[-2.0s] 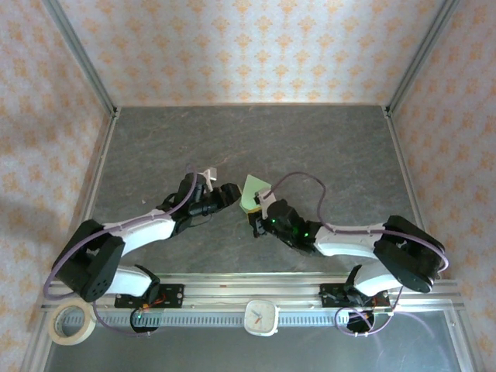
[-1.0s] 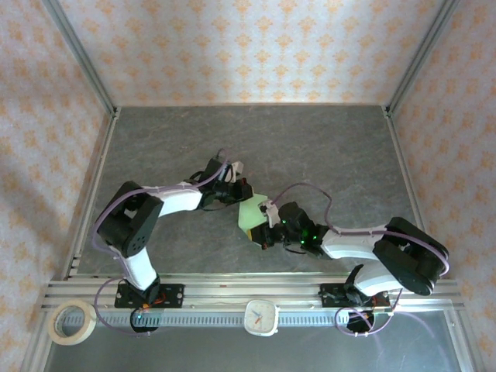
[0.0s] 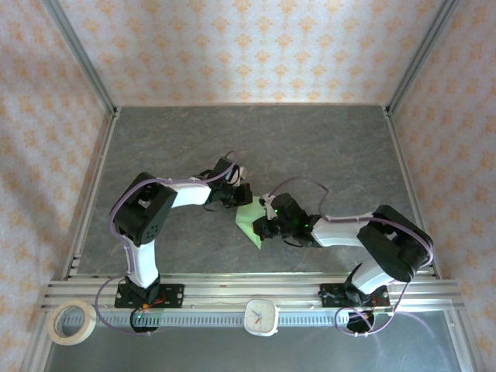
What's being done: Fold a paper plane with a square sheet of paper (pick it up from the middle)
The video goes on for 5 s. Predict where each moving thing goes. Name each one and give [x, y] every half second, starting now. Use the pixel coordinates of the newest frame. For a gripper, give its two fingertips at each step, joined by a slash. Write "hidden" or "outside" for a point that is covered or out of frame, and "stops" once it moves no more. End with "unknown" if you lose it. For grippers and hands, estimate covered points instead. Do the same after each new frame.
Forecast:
robot's left gripper: [251, 200]/[251, 200] [251, 200]/[251, 200] [251, 200]/[252, 200] [251, 200]/[252, 200] [251, 200]/[252, 200] [251, 200]/[252, 200] [251, 200]/[252, 200] [251, 200]/[252, 200] [252, 198]/[252, 198] [248, 186]/[248, 186] [245, 207]/[245, 207]

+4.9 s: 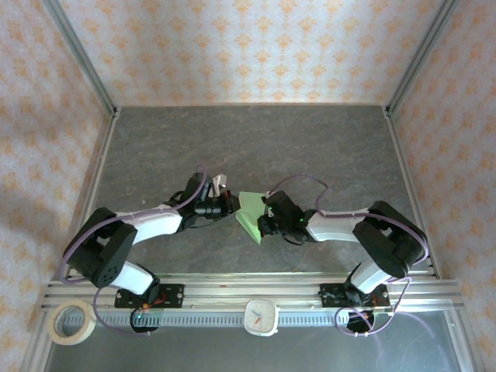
robot's left gripper: [242, 205]/[242, 205] [251, 214]/[251, 214] [253, 216]/[253, 216] [246, 222]/[247, 222] stops
robot's right gripper: [260, 224]/[260, 224] [260, 224]/[260, 224] [259, 223]/[259, 223] [258, 223]/[258, 223] [258, 223]/[258, 223] [253, 215]/[259, 215] [246, 231]/[246, 231] [254, 242]/[254, 242] [245, 231]/[245, 231] [256, 245]/[256, 245] [249, 233]/[250, 233]

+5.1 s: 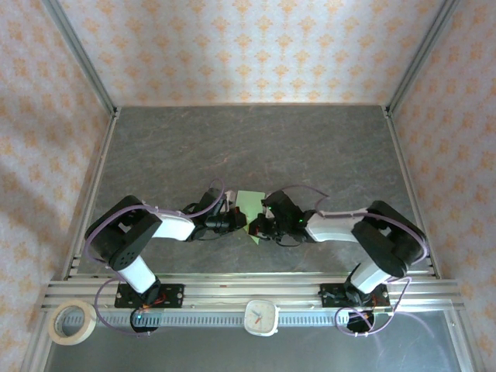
robot's left gripper: [247, 222]/[247, 222] [247, 219]/[247, 218] [246, 223]/[247, 223] [238, 215]/[238, 215] [230, 210]/[230, 210] [241, 210]/[242, 210] [242, 215]/[243, 215] [243, 215]/[243, 215] [243, 215]/[243, 215] [242, 215]/[243, 215] [237, 215]/[238, 215]
robot's right gripper: [248, 233]/[249, 233] [252, 236]/[252, 236] [251, 236]/[252, 236] [252, 236]/[252, 236] [252, 236]/[252, 236] [252, 236]/[252, 236] [248, 232]/[248, 232] [251, 234]/[251, 234] [245, 226]/[245, 226] [253, 233]/[253, 233] [268, 237]/[268, 237]

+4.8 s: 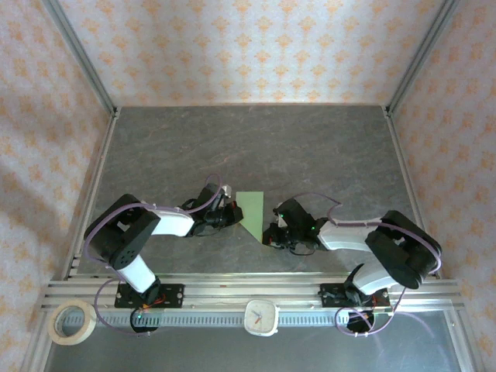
light green folded paper: [250, 213] [243, 211] [243, 211] [243, 211] [244, 212] [248, 212] [251, 212] [253, 211] [250, 209] [246, 204] [244, 197]
robot's left gripper: [242, 215]/[242, 215] [236, 213]/[236, 213] [221, 204]/[230, 198] [227, 212]/[235, 208] [231, 212]/[236, 209] [237, 208]/[242, 205] [244, 206]/[247, 204] [248, 204]/[252, 201] [250, 201]/[250, 201] [238, 194]/[238, 194] [244, 183]/[244, 183]
robot's right gripper: [262, 242]/[262, 242] [271, 220]/[274, 221] [256, 217]/[264, 219] [255, 216]/[262, 217] [256, 216]/[263, 217] [258, 219]/[265, 220] [259, 219]/[266, 221] [262, 220]/[266, 221] [263, 220]/[267, 221] [277, 206]/[283, 206] [271, 210]/[278, 207]

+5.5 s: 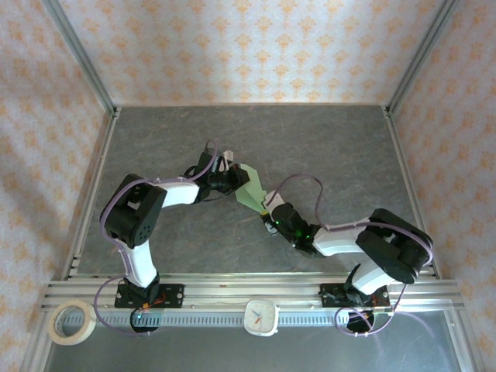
robot's left gripper: [249, 179]/[250, 179] [252, 180]/[254, 178] [254, 180]/[254, 180] [247, 189]/[247, 189] [251, 185]/[255, 183] [253, 186]/[256, 184] [252, 186]/[255, 183] [245, 185]/[251, 181] [245, 182]/[247, 181] stops
robot's right gripper: [265, 212]/[272, 207] [260, 208]/[266, 203] [260, 211]/[269, 204] [265, 213]/[275, 207] [259, 218]/[268, 210] [259, 215]/[267, 210] [262, 213]/[264, 212] stops

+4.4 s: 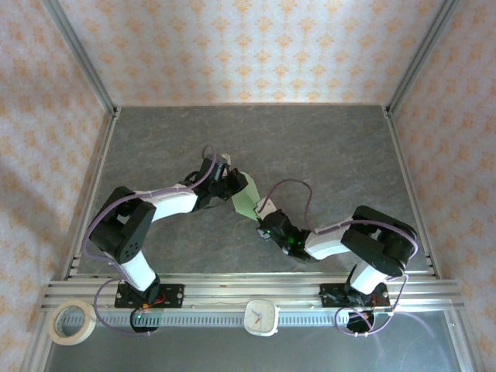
robot's left gripper: [246, 182]/[246, 182] [246, 182]/[246, 182] [246, 183]/[246, 182] [245, 183]/[246, 183] [244, 184]/[246, 183] [222, 181]/[233, 173] [218, 188]/[229, 180] [220, 191]/[229, 185] [229, 191]/[231, 189] [241, 194]/[242, 193] [246, 194]/[246, 194]
robot's right gripper: [261, 214]/[263, 213] [261, 214]/[261, 214] [259, 215]/[261, 214] [260, 215]/[262, 214] [260, 214]/[260, 214] [257, 213]/[257, 213] [256, 216]/[256, 216] [254, 217]/[254, 217] stops

